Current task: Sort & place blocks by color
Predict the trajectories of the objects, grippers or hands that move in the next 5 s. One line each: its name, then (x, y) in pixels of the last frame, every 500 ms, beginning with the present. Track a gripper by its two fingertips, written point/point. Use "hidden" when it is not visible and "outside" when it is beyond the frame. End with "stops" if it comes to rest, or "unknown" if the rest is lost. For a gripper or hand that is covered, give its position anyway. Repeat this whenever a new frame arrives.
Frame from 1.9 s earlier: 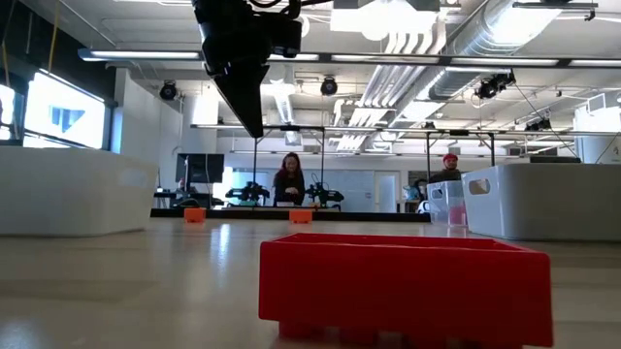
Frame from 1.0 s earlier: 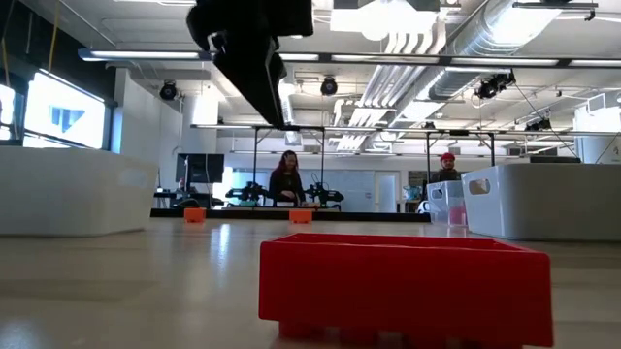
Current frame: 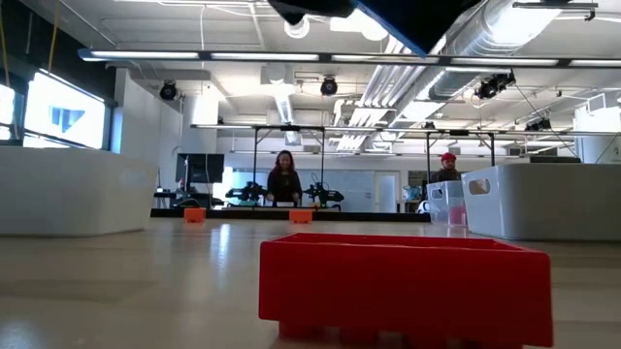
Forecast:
blue block: (412, 8) (378, 4) (364, 13) (319, 52) (234, 63) (150, 73) (109, 86) (76, 136) hidden hidden hidden
robot's left gripper: (353, 32)/(339, 11) (366, 16)/outside (362, 27)/(360, 17) (322, 70)/(319, 66) (233, 110)/(227, 110) (155, 81)/(148, 82) (121, 89)/(114, 89) (94, 136)/(87, 139) (115, 152)/(107, 155) (103, 155)/(87, 156) (99, 152)/(85, 151)
robot's right gripper: (407, 36)/(406, 39) (371, 22)/(373, 25) (356, 29)/(357, 32) (344, 60)/(348, 67) (347, 62)/(350, 69) (349, 63)/(352, 74) (310, 3)/(315, 25) outside outside outside/(364, 26) (397, 89)/(379, 137)

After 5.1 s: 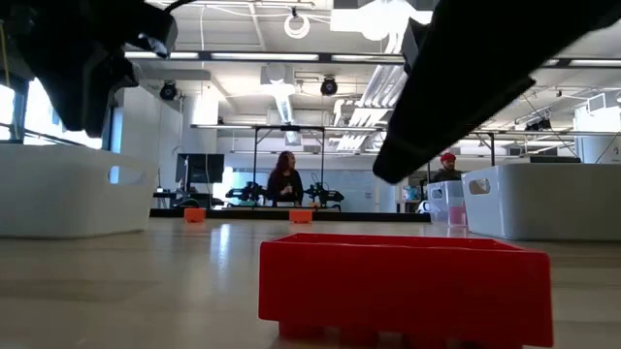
red block: (406, 293) (405, 291) (405, 289) (405, 287) (357, 215) (309, 144) (304, 109) (328, 97) (357, 95) (401, 124) (436, 147)
robot's left gripper: (106, 145)/(92, 143) (126, 121)/(112, 113) (129, 121)/(116, 113) (132, 121)/(119, 114) (154, 124)/(145, 117) (199, 117)/(196, 95) (253, 88)/(261, 57) (253, 85)/(262, 52) (265, 103)/(272, 86) (258, 107)/(264, 106) (240, 119)/(247, 120)
robot's right gripper: (402, 133)/(384, 167) (423, 227)/(399, 239) (452, 322)/(421, 299) (434, 317)/(418, 304) (347, 177)/(346, 177) (311, 126)/(311, 124) (297, 116)/(298, 109) (303, 96)/(303, 88) (370, 103)/(370, 96) (407, 131)/(408, 124) (446, 150)/(449, 144)

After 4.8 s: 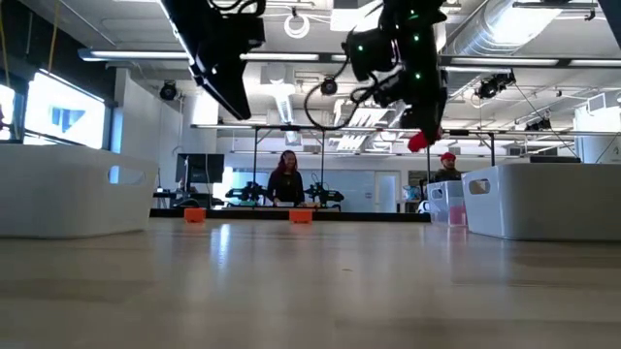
red block: (424, 140) (454, 159) (466, 165) (458, 167) (448, 171) (441, 170) (442, 169) (446, 169) (450, 169) (455, 195) (457, 212)
robot's left gripper: (243, 116)/(249, 118) (237, 123)/(244, 126) (229, 135)/(241, 137) (220, 153)/(235, 153) (201, 186)/(217, 188) (182, 191)/(203, 192) (183, 195)/(204, 195) (182, 195)/(204, 196) (184, 216)/(206, 218) (184, 212)/(204, 214) (185, 211)/(202, 213)
robot's right gripper: (431, 142)/(433, 135) (461, 160)/(464, 157) (471, 165)/(477, 164) (466, 166)/(471, 166) (456, 168)/(460, 168) (447, 168)/(451, 168) (441, 167)/(445, 168) (455, 166)/(459, 165) (460, 165)/(462, 164) (466, 164)/(470, 159) (465, 163)/(469, 158)

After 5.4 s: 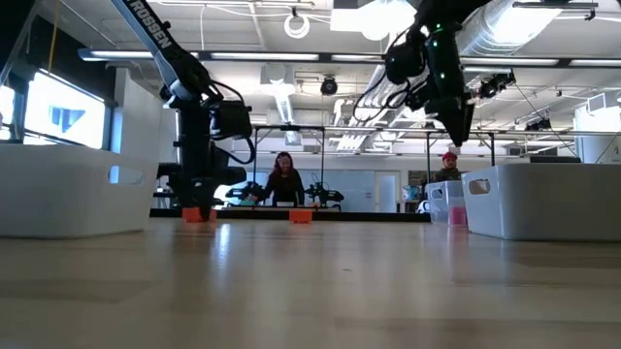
orange block: (199, 214) (230, 198) (252, 148) (271, 87) (280, 48) hidden hidden hidden (409, 38) (475, 81) (533, 129)
robot's left gripper: (193, 211)/(202, 212) (222, 203)/(230, 201) (249, 167)/(253, 157) (275, 100)/(272, 81) (290, 48)/(281, 24) outside outside outside (357, 30)/outside (344, 72)/(338, 35) (335, 119)/(340, 92)
robot's right gripper: (461, 147)/(466, 143) (442, 125)/(448, 126) (405, 98)/(402, 109) (374, 52)/(360, 67) outside outside outside outside (405, 39)/(401, 45) (468, 76)/(468, 76) (531, 130)/(531, 126)

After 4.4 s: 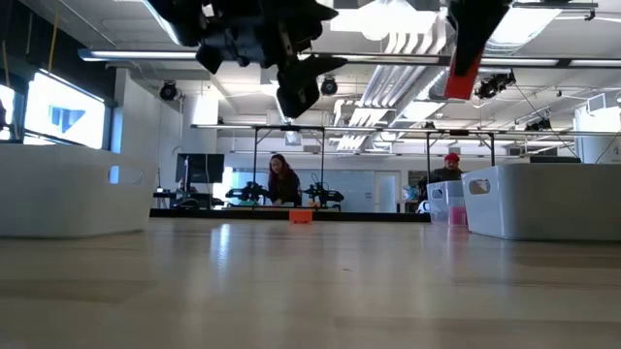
orange block: (464, 72) (521, 120) (556, 153) (554, 165) (548, 178) hidden hidden hidden hidden hidden hidden
robot's left gripper: (345, 67)/(338, 29) (340, 106)/(342, 76) (318, 146)/(327, 129) (295, 142)/(302, 128) (245, 124)/(240, 110) (173, 124)/(155, 107) (93, 136)/(63, 122) outside outside outside outside
robot's right gripper: (457, 76)/(456, 76) (512, 117)/(512, 113) (547, 159)/(547, 155) (533, 172)/(538, 171) (522, 179)/(530, 180) (515, 177)/(529, 179) (493, 146)/(507, 152) (462, 118)/(474, 129) (459, 115)/(469, 126) stops

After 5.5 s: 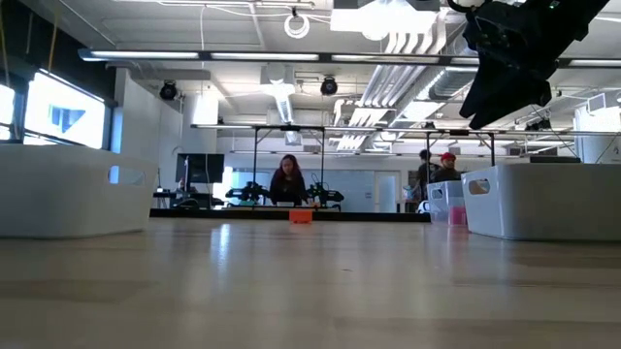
blue block: hidden hidden hidden hidden hidden (73, 85) (66, 111) hidden hidden hidden hidden
robot's left gripper: outside outside outside outside outside (92, 108)/(102, 102) (73, 125)/(84, 128) (52, 153)/(64, 157) (32, 167)/(49, 175) (28, 165)/(52, 177) (35, 163)/(55, 174)
robot's right gripper: (462, 116)/(470, 126) (464, 117)/(472, 127) (461, 113)/(469, 125) (453, 104)/(459, 117) (428, 69)/(430, 86) (402, 38)/(403, 48) (390, 42)/(394, 49) (374, 54)/(379, 60) (348, 69)/(353, 73) (312, 121)/(319, 122) (294, 151)/(304, 152)

